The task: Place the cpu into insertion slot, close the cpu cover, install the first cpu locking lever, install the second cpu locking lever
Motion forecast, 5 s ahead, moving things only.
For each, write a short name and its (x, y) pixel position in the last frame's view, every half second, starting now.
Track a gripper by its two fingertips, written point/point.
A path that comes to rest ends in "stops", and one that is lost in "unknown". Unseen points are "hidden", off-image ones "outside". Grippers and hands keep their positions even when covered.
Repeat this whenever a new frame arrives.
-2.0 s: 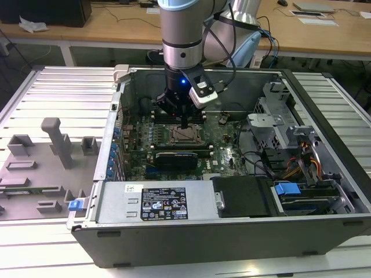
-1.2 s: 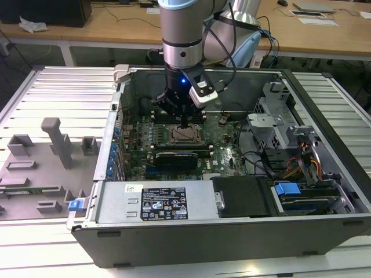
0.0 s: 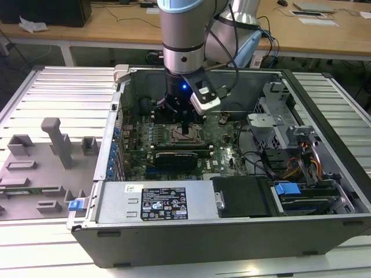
metal cpu locking lever: (185, 136) (185, 137) (185, 139) (185, 140) (185, 140) (185, 141) stops
gripper: (186, 133)/(185, 133) (186, 135)/(186, 135) (183, 138)/(182, 138) (182, 138)/(182, 138) (181, 139)/(181, 139) (180, 141)/(179, 141) (179, 141)/(179, 141) (178, 140)/(177, 140) (175, 140)/(175, 140) (173, 142)/(173, 142) (173, 143)/(172, 143)

